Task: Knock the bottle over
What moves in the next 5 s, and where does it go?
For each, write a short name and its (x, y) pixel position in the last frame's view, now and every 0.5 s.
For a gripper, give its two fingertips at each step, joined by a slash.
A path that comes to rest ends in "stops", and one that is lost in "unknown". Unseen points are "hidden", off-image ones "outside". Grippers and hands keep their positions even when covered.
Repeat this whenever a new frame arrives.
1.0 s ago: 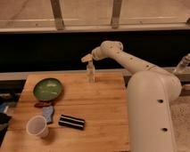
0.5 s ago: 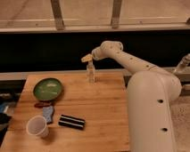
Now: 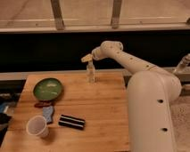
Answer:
clear plastic bottle: (91, 72) (91, 72) (91, 72) (91, 72) (91, 72) (91, 72) (91, 72) (91, 72) (91, 72) (85, 76) (79, 81)
robot's right gripper: (82, 60)/(96, 54) (82, 60)/(96, 54) (82, 59)/(95, 52) (82, 59)/(95, 52) (87, 56)/(96, 52) (90, 54)/(92, 53) (99, 57)/(100, 57) (103, 62)/(104, 62) (98, 68)/(99, 68) (92, 68)/(93, 68) (82, 69)/(82, 68)

